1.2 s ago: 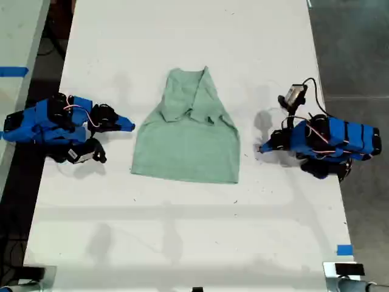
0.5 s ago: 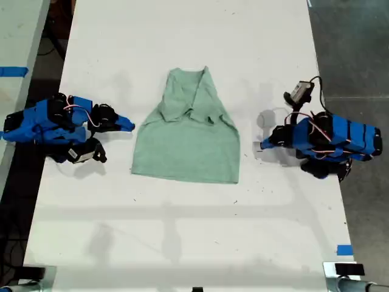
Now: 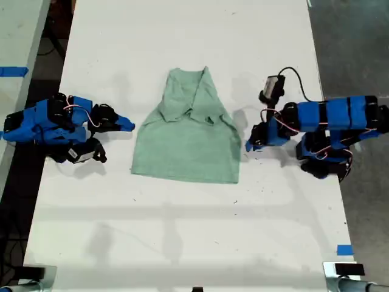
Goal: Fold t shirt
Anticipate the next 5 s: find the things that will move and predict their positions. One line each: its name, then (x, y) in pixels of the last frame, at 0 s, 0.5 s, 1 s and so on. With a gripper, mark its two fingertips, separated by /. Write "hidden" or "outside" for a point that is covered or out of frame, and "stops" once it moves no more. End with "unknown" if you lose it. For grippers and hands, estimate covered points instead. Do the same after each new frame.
robot's right gripper: (252, 148)/(248, 148) (244, 151)/(236, 151) (250, 149)/(249, 149) (241, 138)/(240, 138) (207, 145)/(206, 145) (209, 148)/(198, 150) (238, 141)/(236, 141) (261, 155)/(260, 155) stops

